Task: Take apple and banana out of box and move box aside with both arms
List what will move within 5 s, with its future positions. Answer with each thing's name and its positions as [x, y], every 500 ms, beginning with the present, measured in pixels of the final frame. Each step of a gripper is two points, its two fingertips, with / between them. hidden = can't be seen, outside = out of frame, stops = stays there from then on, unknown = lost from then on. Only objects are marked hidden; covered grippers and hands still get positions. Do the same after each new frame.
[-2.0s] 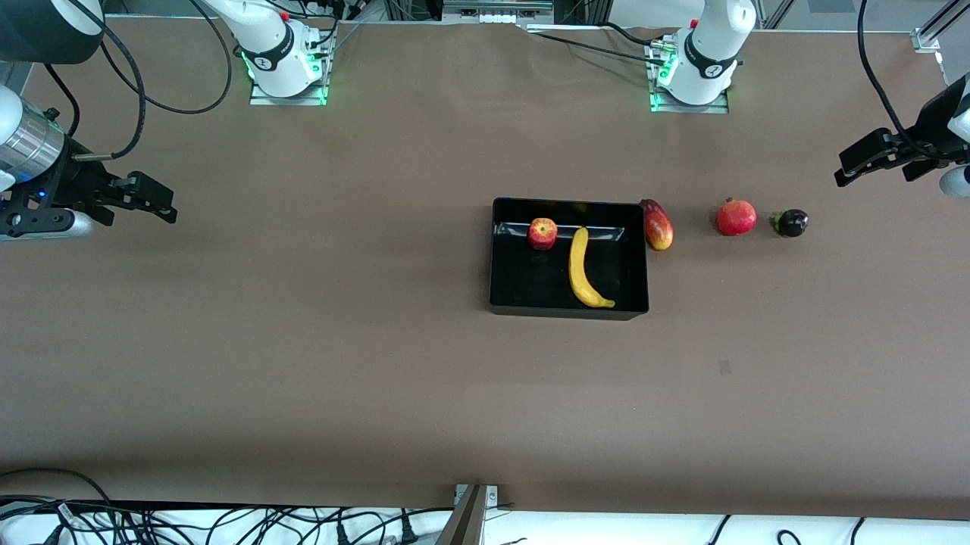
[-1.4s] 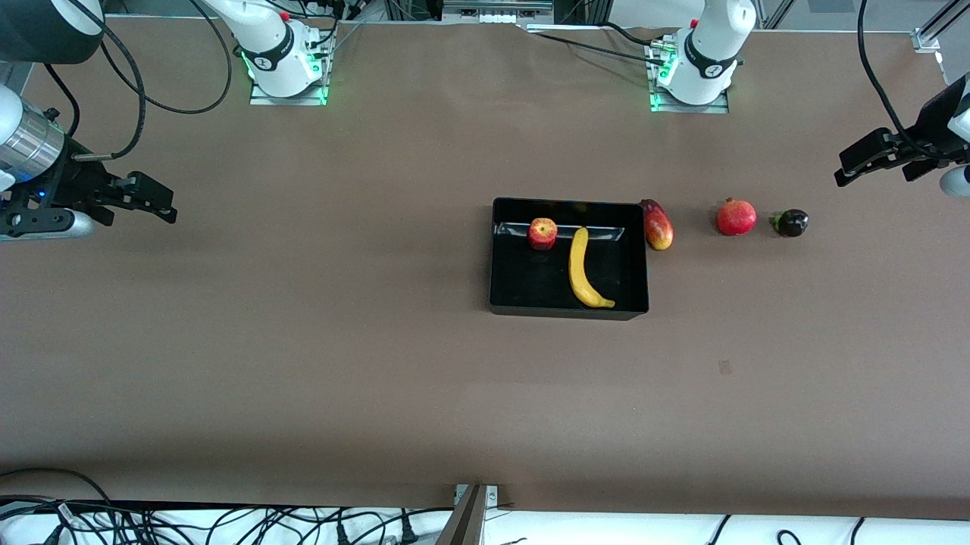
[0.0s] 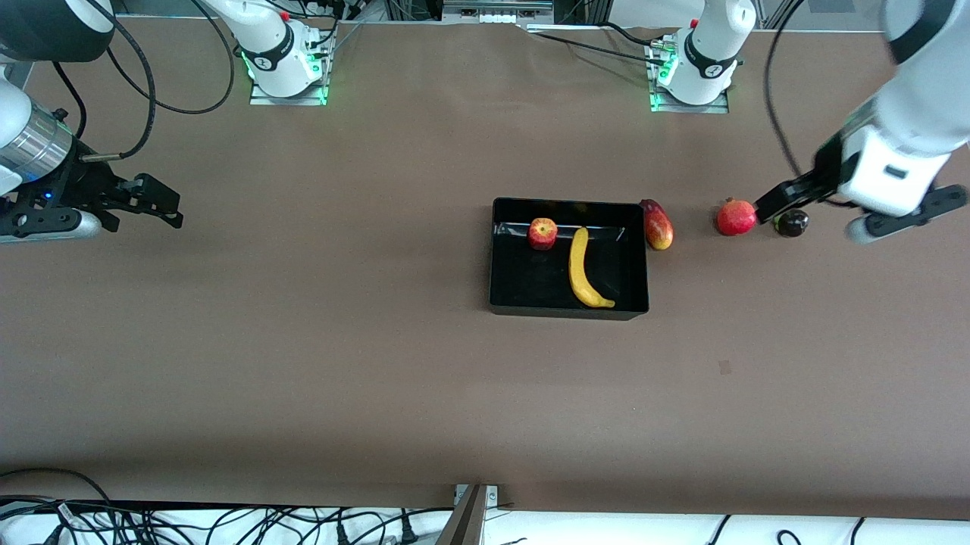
red-yellow apple: [543, 233] [543, 233] [543, 233] hidden hidden hidden hidden [675, 241] [747, 298] [767, 332] [770, 332]
robot's left gripper: [760, 218]/[812, 198] [636, 265]/[673, 234] [553, 268]/[587, 244] [525, 257]/[557, 237] [521, 244]/[554, 225] [526, 242]/[550, 228] [545, 242]/[570, 226] [687, 252]/[720, 241] [763, 303]/[794, 298] [748, 338]/[777, 334] [751, 332]/[792, 326]

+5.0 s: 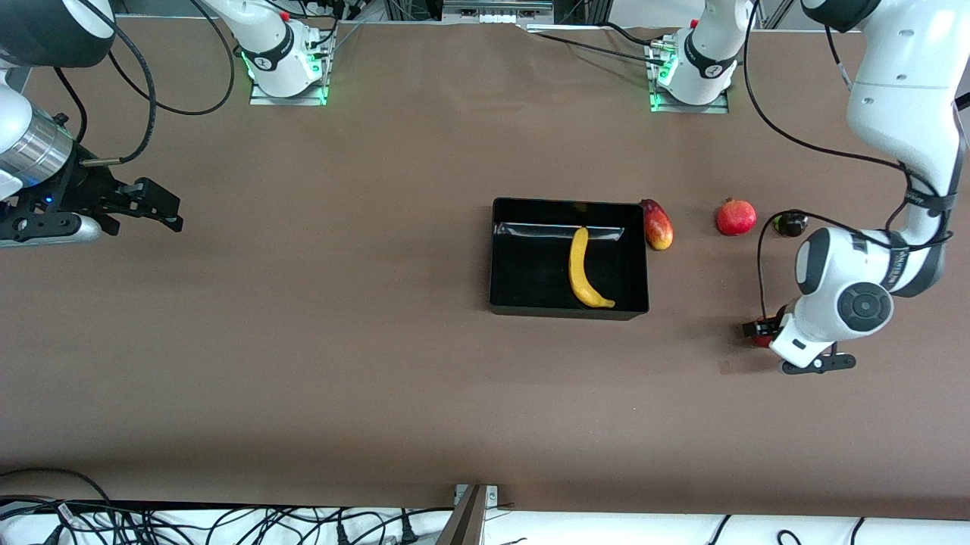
yellow banana: [585, 271] [585, 271] [585, 271] [585, 271] [585, 271] [585, 267] [586, 262] [593, 252] [621, 229] [702, 233] [825, 259]
robot's left gripper: [751, 332]/[792, 326] [698, 294]/[743, 282] [608, 270]/[648, 254] [570, 281]/[608, 267] [569, 273]/[606, 261] [566, 276]/[602, 264] [572, 277]/[593, 269] [577, 271]/[591, 266] [601, 248]/[617, 239] [678, 248]/[696, 241] [817, 261]/[836, 259]
robot's right gripper: [116, 226]/[175, 223] [115, 226]/[174, 223] [115, 226]/[174, 223] [115, 226]/[174, 223] [115, 226]/[174, 223] [115, 226]/[174, 223] [115, 226]/[174, 223] [115, 226]/[174, 223] [115, 226]/[174, 223] [116, 226]/[174, 223] [138, 229]/[194, 224]

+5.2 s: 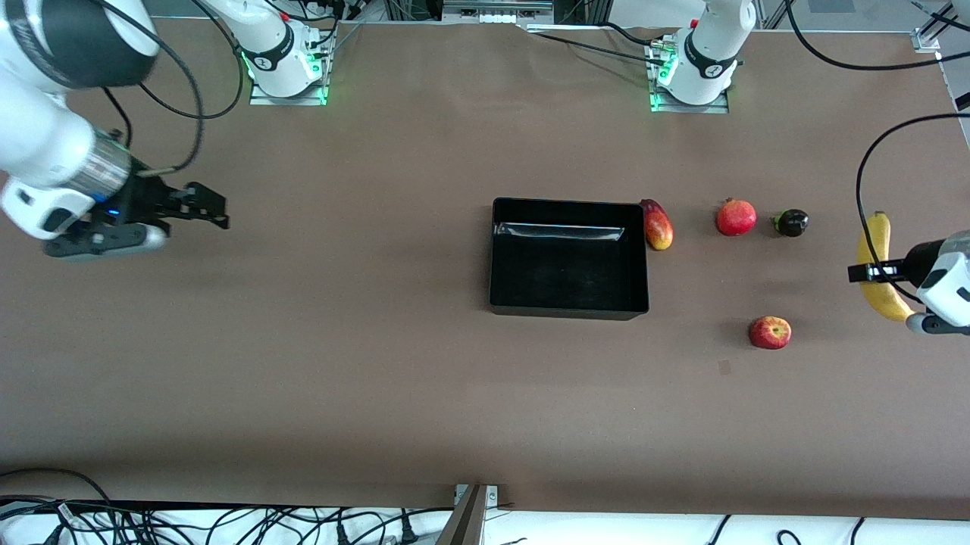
yellow banana: [881, 271] [861, 320] [848, 332] [837, 339] stops
black box: [568, 257] [568, 257] [568, 257] [568, 257] [568, 257] [562, 259] [498, 284] [414, 297] [337, 293] [302, 282] [290, 276]
robot's left gripper: [852, 277]/[871, 276] [835, 327]/[852, 327] [823, 343]/[839, 343] [812, 343]/[832, 343] [819, 313]/[865, 313] [817, 237]/[870, 237] [828, 180]/[892, 184] [844, 170]/[913, 173] [847, 153]/[917, 155] [852, 154]/[921, 155] [857, 156]/[925, 156]
robot's right gripper: [170, 228]/[224, 221] [274, 241]/[321, 230] [403, 245]/[447, 241] [457, 239]/[499, 240] [474, 239]/[509, 242] [487, 245]/[491, 245] [446, 265]/[447, 265] [316, 291]/[317, 291] [260, 285]/[262, 285] [224, 275]/[225, 275] [219, 268]/[223, 268]

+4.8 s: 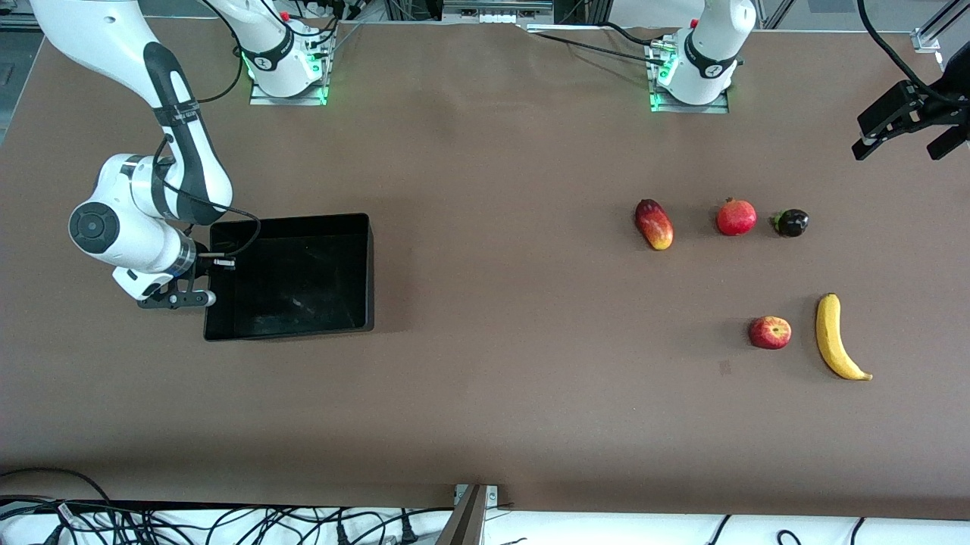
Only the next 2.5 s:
robot's right gripper: [221, 270]/[222, 270] [213, 265]/[231, 265] [179, 278]/[225, 274] [135, 237]/[191, 229] [122, 189]/[179, 180] [125, 195]/[182, 186]

